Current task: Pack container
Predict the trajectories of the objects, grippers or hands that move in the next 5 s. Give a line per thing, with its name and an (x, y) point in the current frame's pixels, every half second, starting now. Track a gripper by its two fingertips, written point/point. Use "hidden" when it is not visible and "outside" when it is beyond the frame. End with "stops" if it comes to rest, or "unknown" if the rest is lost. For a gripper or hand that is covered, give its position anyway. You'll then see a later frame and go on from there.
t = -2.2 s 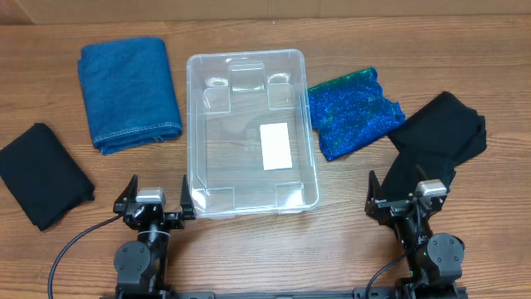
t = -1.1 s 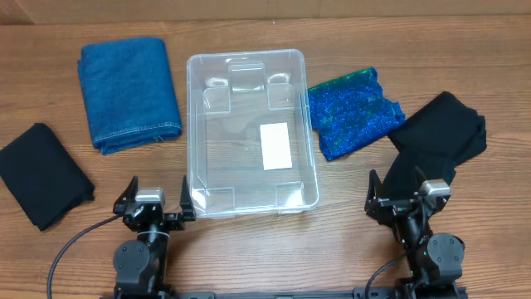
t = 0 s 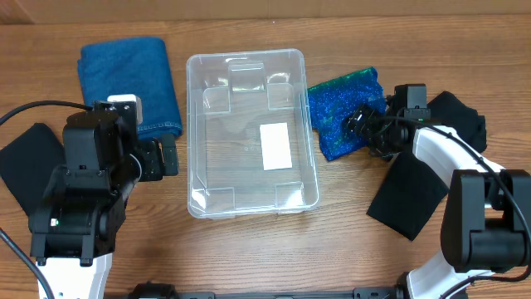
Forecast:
blue sequin cloth: (353, 113) (350, 96) (241, 118) (260, 127) stops
black folded cloth: (412, 191) (412, 191) (412, 191) (412, 191) (412, 191) (406, 189) (347, 148) (259, 95) (232, 114) (229, 129) (229, 129)
right gripper: (357, 112)/(348, 127) (369, 82)/(364, 96) (246, 83)/(251, 101) (267, 90)/(277, 115) (424, 101)/(425, 120) (421, 178)/(428, 194) (363, 150)/(365, 163) (271, 92)/(274, 110) (245, 104)/(245, 122) (339, 108)/(348, 114) (463, 110)/(476, 107)

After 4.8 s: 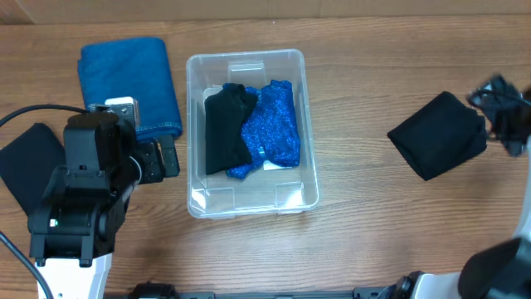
black folded cloth: (439, 135) (435, 134) (385, 126) (276, 135) (262, 167) stops
black folded cloth: (44, 175) (44, 175) (44, 175) (44, 175) (44, 175) (44, 175) (44, 175) (44, 175) (51, 129) (161, 151) (249, 170)
left gripper: (167, 135)/(173, 174) (167, 135)/(173, 174) (157, 134)/(167, 171) (116, 132)/(137, 163) (115, 131)/(137, 162) (115, 131)/(137, 162) outside (25, 179)/(32, 191) (25, 138)/(35, 151) (148, 155)/(148, 167) (251, 167)/(241, 180)
right gripper: (473, 96)/(495, 81) (448, 128)/(450, 140) (406, 120)/(407, 133) (278, 131)/(284, 149) (251, 133)/(255, 157) (307, 100)/(313, 125) (387, 73)/(379, 108) (384, 75)/(377, 110) (384, 76)/(377, 112) (392, 75)/(384, 110) (399, 75)/(390, 109)

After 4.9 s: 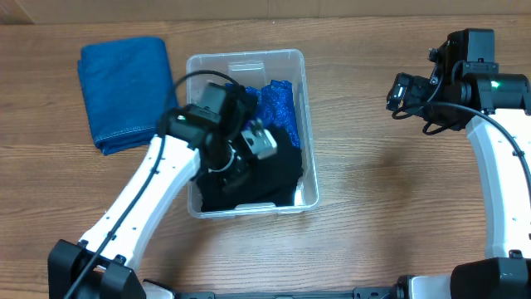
clear plastic container: (251, 133) (251, 133) (251, 132) (252, 134) (259, 143) (261, 147) stops
blue sequin cloth: (260, 127) (260, 127) (261, 125) (262, 126) (268, 132) (270, 135) (270, 135) (273, 135) (273, 135) hidden hidden
black folded cloth: (229, 129) (229, 128) (228, 127) (229, 128) (233, 135) (235, 138) (235, 138) (237, 138) (237, 138) (237, 138) hidden
black folded cloth: (259, 166) (259, 166) (259, 166) (260, 168) (267, 179) (270, 183) stops
black folded cloth: (249, 169) (251, 170) (251, 165) (252, 167) (258, 181) (261, 186) stops
folded blue jeans: (129, 94) (129, 94) (129, 94) (129, 94) (129, 94) (129, 94) (129, 94) (136, 87) (239, 115) (272, 133) (265, 144)
left gripper: (247, 169)/(238, 180) (262, 157)/(249, 176) (260, 138)/(249, 160) (260, 129)/(252, 154) (250, 108)/(243, 138) (138, 92)/(147, 114) (92, 85)/(110, 97) (109, 75)/(120, 83) (227, 100)/(233, 108) (272, 108)/(270, 131) (257, 92)/(253, 125)

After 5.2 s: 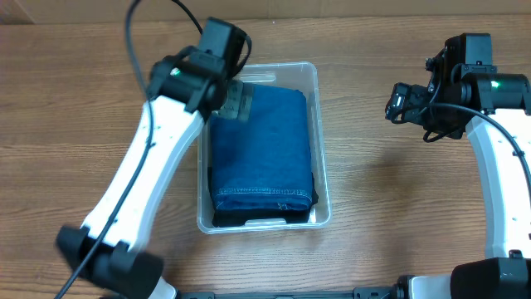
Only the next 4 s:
clear plastic container: (262, 148) (274, 164) stops
black folded cloth: (270, 184) (281, 203) stops
black folded cloth: (261, 187) (273, 206) stops
folded blue jeans: (261, 148) (272, 167) stops
left gripper: (250, 86)/(245, 120) (287, 157)/(278, 175) (223, 112)/(224, 142) (142, 157)/(172, 173) (117, 227)/(164, 221) (118, 228)/(164, 223) (116, 227)/(162, 221) (116, 212)/(163, 205) (124, 179)/(170, 171)
right gripper: (397, 84)/(388, 118) (397, 83)/(388, 117) (398, 73)/(389, 108) (402, 131)/(425, 148) (405, 189)/(455, 192) (395, 176)/(441, 179) (386, 165)/(429, 166) stops

